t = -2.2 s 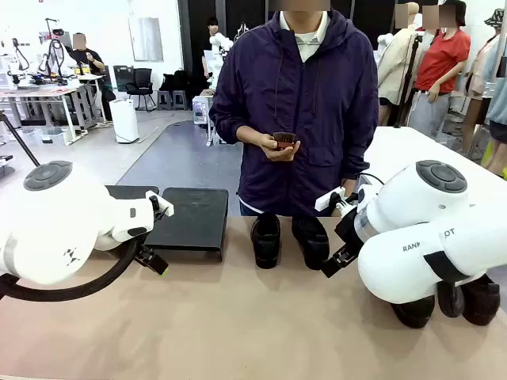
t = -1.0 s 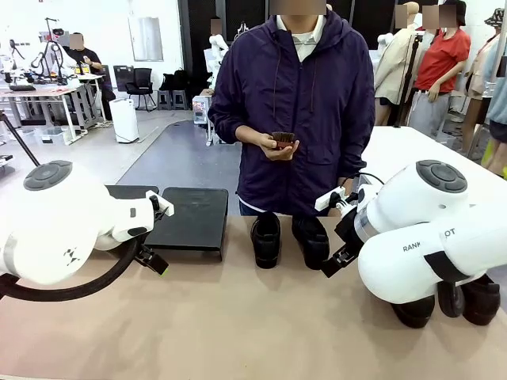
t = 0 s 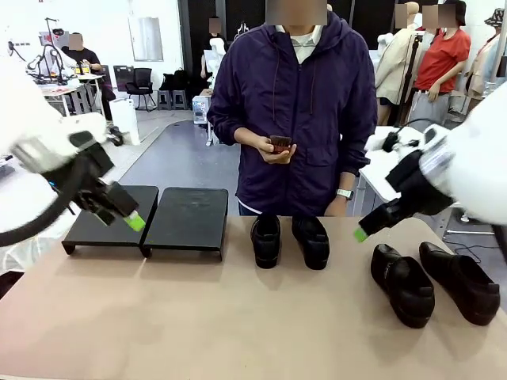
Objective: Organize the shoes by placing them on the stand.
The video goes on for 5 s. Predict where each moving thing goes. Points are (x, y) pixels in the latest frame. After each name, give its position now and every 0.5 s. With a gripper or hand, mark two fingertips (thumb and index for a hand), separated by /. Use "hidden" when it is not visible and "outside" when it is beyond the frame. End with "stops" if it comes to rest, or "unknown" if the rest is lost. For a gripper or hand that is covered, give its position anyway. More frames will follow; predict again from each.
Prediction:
black leather shoe: (266, 241) (266, 241) (266, 241) (266, 241) (266, 241) (269, 217) (272, 194) (274, 175) (273, 173) (278, 169) (281, 167)
wooden shoe brush: (280, 144) (278, 144) (279, 146) (269, 145) (268, 145) (261, 143) (254, 142) (251, 139) (262, 132) (269, 139) (273, 140)
hand on the left: (273, 149)/(295, 146) (270, 149)/(293, 146) (272, 150)/(294, 147) (260, 150)/(282, 147) (258, 150)/(280, 148) (252, 148)/(274, 145) (245, 146)/(267, 143) (244, 140)/(262, 141) (260, 124)/(269, 139) (270, 138)/(288, 134) (274, 138)/(292, 134)
hand on the right: (326, 215)/(332, 225) (322, 214)/(328, 224) (309, 210)/(314, 218) (284, 188)/(284, 208) (271, 226)/(282, 251) (275, 202)/(285, 228) (278, 178)/(288, 205) (281, 159)/(290, 187) (282, 157)/(289, 185) (287, 156)/(293, 185) (290, 154)/(296, 183)
robot's left gripper: (133, 223)/(108, 218) (32, 166)/(16, 182) (8, 163)/outside stops
robot's right gripper: (392, 223)/(362, 233) (497, 193)/(468, 180) outside/(500, 174) outside/(496, 177) outside/(496, 177) outside/(489, 181) (502, 214)/(460, 210) (493, 220)/(452, 218) (479, 242)/(440, 240) (459, 260)/(422, 256) (444, 270)/(409, 265)

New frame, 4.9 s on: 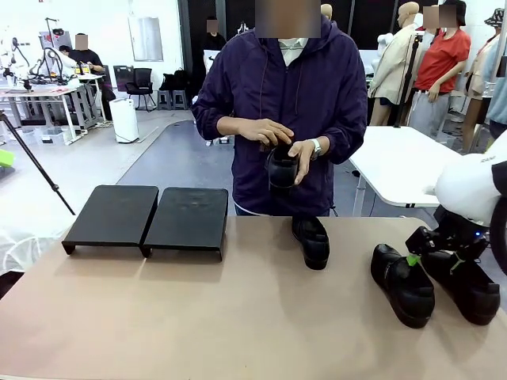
black leather shoe: (402, 285) (402, 285) (402, 285) (403, 285) (407, 279) (417, 260) (437, 215) (442, 212) (448, 210) (445, 210) (391, 222)
black leather shoe: (282, 167) (279, 167) (275, 167) (274, 167) (274, 166) (275, 164) (275, 168) (273, 195) (270, 221) (269, 242) (269, 242)
wooden shoe brush: (273, 139) (269, 140) (263, 142) (250, 139) (245, 139) (247, 140) (249, 142) (248, 144) stops
hand on the left: (275, 138)/(293, 134) (271, 139)/(289, 134) (265, 139)/(283, 135) (246, 136)/(264, 141) (236, 134)/(255, 146) (238, 135)/(257, 148) (239, 136)/(258, 149) (237, 140)/(257, 152) (236, 144)/(257, 154) stops
hand on the right: (290, 154)/(296, 184) (288, 154)/(293, 183) (284, 153)/(291, 181) (282, 152)/(289, 181) (282, 151)/(288, 179) (284, 149)/(289, 177) (284, 153)/(289, 180) (281, 180)/(287, 207) (277, 208)/(285, 233) (275, 229)/(284, 252) (280, 216)/(288, 234)
robot's right gripper: (447, 268)/(411, 263) (439, 281)/(404, 276) (440, 292)/(408, 287) (430, 291)/(415, 289) (423, 290)/(421, 290) (440, 262)/(438, 262) (457, 227)/(455, 227) (424, 218)/(422, 218) (394, 213)/(392, 213) (481, 215)/(478, 214) (400, 227)/(397, 226)

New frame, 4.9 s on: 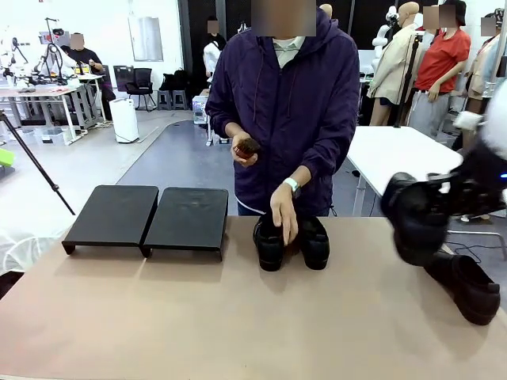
black leather shoe: (415, 218) (295, 234) (225, 275) (216, 290) (208, 304) (201, 315) stops
wooden shoe brush: (247, 148) (253, 147) hidden hidden hidden (250, 148) (254, 146) hidden (264, 147) (273, 146) (274, 146)
hand on the left: (235, 147)/(257, 157) (240, 147)/(262, 155) (243, 146)/(263, 156) (242, 146)/(262, 156) (240, 146)/(261, 155) (240, 146)/(261, 155) (244, 145)/(265, 153) (245, 144)/(266, 153) (253, 146)/(276, 155) (262, 143)/(285, 154) (263, 144)/(285, 155)
hand on the right: (277, 225)/(286, 245) (290, 180)/(295, 189) outside outside outside (317, 217)/(322, 227) (317, 214)/(322, 225) outside outside (333, 215)/(338, 226) (330, 212)/(333, 223)
robot's right gripper: (425, 224)/(423, 223) (318, 236)/(316, 235) (240, 280)/(238, 279) (222, 311)/(220, 311) (212, 323)/(210, 322) (213, 323)/(211, 322) (220, 320)/(204, 316) (233, 284)/(194, 271) (393, 251)/(343, 229) outside outside

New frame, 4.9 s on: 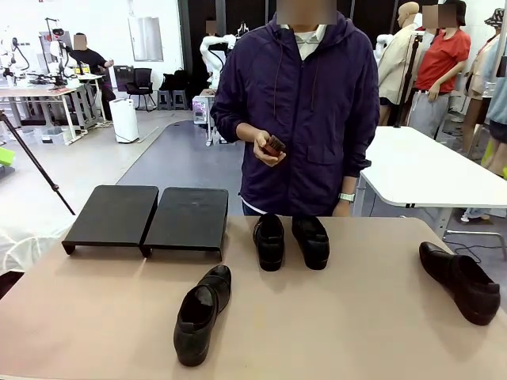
black leather shoe: (311, 241) (311, 241) (311, 241) (311, 240) (311, 238) (311, 236) (309, 199) (307, 174) (303, 167) stops
wooden shoe brush: (274, 146) (273, 146) (276, 146) (272, 146) (269, 146) (265, 146) (265, 145) (263, 145) (257, 146) stops
hand on the left: (263, 144)/(285, 154) (262, 144)/(284, 155) (265, 145)/(286, 155) (261, 145)/(283, 155) (258, 144)/(279, 154) (254, 144)/(276, 154) (254, 144)/(276, 153) (252, 144)/(274, 153) (246, 145)/(268, 153) stops
hand on the right: (333, 215)/(337, 226) (318, 196)/(314, 208) (324, 196)/(330, 221) (323, 204)/(331, 228) (322, 213)/(331, 236) (321, 222)/(331, 243) (318, 184)/(328, 207) (315, 159)/(325, 183) (310, 152)/(321, 176) stops
robot's left gripper: (10, 160)/outside (10, 160)/outside (27, 167)/(9, 185) (168, 259)/(135, 258) (204, 300)/(169, 289) (214, 294)/(177, 284) (229, 309)/(193, 296) (233, 329)/(198, 316) (231, 332)/(207, 323) (219, 327)/(213, 325) (214, 322)/(213, 321)

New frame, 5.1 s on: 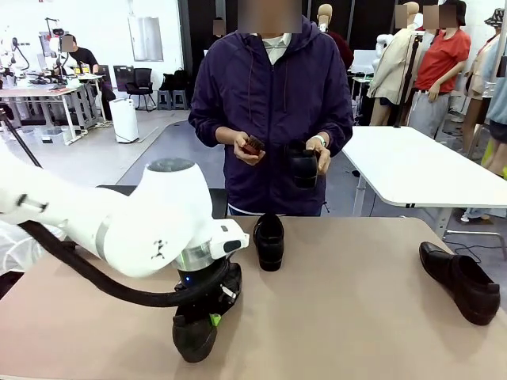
black leather shoe: (206, 312) (160, 284) (106, 244) (124, 244) (148, 198) (165, 194) (163, 199) (166, 204) (168, 209) stops
black leather shoe: (302, 165) (309, 165) (317, 167) (322, 166) (321, 165) (315, 167) (313, 169) (315, 168) stops
wooden shoe brush: (253, 146) (268, 139) (293, 129) (302, 132) (302, 136) (298, 137) (295, 138) (296, 138) (297, 138) stops
hand on the left: (243, 144)/(265, 152) (259, 135)/(277, 147) (292, 121)/(300, 135) (305, 128)/(322, 123) (306, 132)/(325, 129) (302, 134)/(320, 130) (299, 135)/(317, 131) (300, 135)/(318, 131) (301, 135)/(320, 131) stops
hand on the right: (308, 148)/(320, 173) (316, 148)/(327, 174) (326, 151)/(335, 177) (332, 152)/(341, 179) (331, 151)/(340, 178) (326, 153)/(334, 179) (324, 155)/(332, 181) (325, 154)/(334, 181) (327, 153)/(336, 180) stops
robot's left gripper: (216, 319)/(214, 319) (169, 288)/(166, 288) (124, 252)/(121, 252) (136, 263)/(134, 263) (166, 197)/(164, 197) (178, 197)/(177, 197) (171, 204)/(170, 204) (172, 206)/(170, 206) (176, 217)/(175, 217) (182, 218)/(172, 216) (190, 206)/(165, 200)

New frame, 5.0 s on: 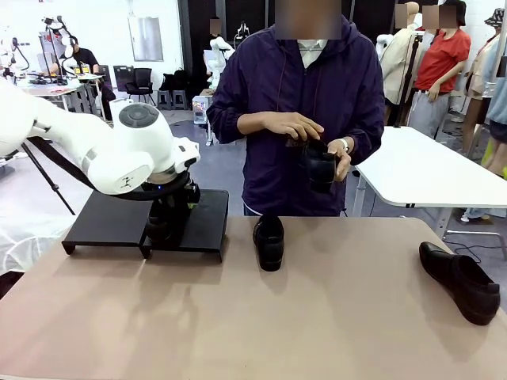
black leather shoe: (318, 167) (318, 165) (316, 163) (315, 162) (317, 160) (318, 161) (312, 159) (307, 159) (306, 158) (309, 158) (312, 159)
wooden shoe brush: (300, 136) (300, 136) (299, 135) (299, 135) (301, 133) (297, 133) (293, 132) (284, 133) (285, 132) (288, 133) (291, 134)
hand on the left: (305, 133)/(323, 130) (304, 132)/(323, 129) (304, 131)/(322, 128) (304, 131)/(322, 127) (306, 129)/(324, 125) (301, 129)/(320, 127) (296, 128)/(315, 124) (288, 129)/(306, 126) (289, 128)/(307, 124) (292, 129)/(311, 126) (295, 130)/(313, 127)
hand on the right: (330, 152)/(337, 179) (329, 151)/(338, 177) (328, 148)/(336, 175) (326, 147)/(334, 173) (328, 146)/(336, 172) (328, 145)/(336, 172) (323, 144)/(331, 171) (315, 143)/(326, 171) (315, 142)/(324, 170) (318, 143)/(328, 170) (321, 143)/(331, 170)
robot's left gripper: (190, 206)/(165, 200) (186, 193)/(156, 186) (68, 181)/(42, 183) outside (13, 157)/outside stops
robot's right gripper: outside outside outside outside outside outside outside/(493, 261) outside/(493, 259) outside/(475, 248) (495, 250)/(459, 251) (487, 263)/(453, 265)

